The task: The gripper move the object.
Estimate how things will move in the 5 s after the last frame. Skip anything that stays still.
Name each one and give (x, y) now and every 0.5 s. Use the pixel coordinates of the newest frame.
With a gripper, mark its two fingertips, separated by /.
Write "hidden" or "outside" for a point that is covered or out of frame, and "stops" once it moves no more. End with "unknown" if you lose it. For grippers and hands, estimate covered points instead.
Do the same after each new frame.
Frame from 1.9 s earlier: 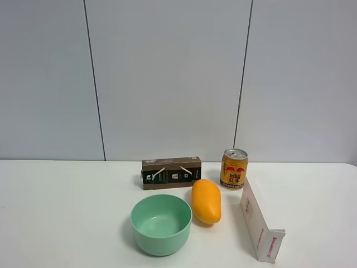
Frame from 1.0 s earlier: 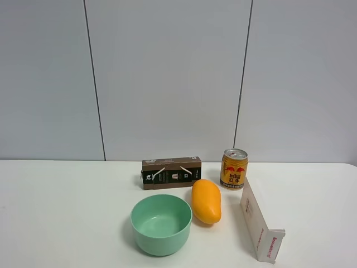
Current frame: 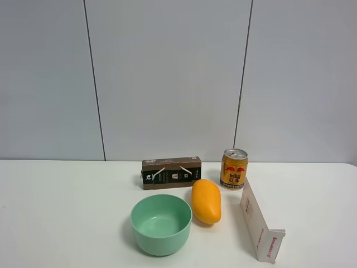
orange mango: (206, 201) (206, 201) (206, 201) (206, 201) (206, 201) (206, 201) (206, 201) (206, 201) (206, 201) (197, 183) (183, 156)
black robot gripper: outside outside (97, 95)/(142, 95) (152, 128)/(196, 135) (171, 156)/(216, 162) (178, 172)/(225, 171) (186, 188)/(233, 187) (187, 199)/(234, 198) (184, 204)/(230, 204) (175, 187)/(218, 188) (164, 161)/(204, 162)

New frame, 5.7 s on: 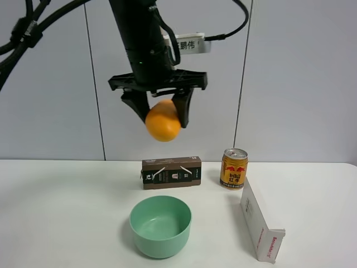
orange mango: (164, 120) (101, 148) (95, 187) (92, 202) (93, 208) (96, 205) (98, 201) stops
black robot gripper: (148, 125)/(184, 127) (86, 151)/(121, 155) (82, 185)/(114, 190) (80, 199)/(111, 205) (81, 204)/(111, 210) (82, 201)/(118, 208) outside outside outside outside outside

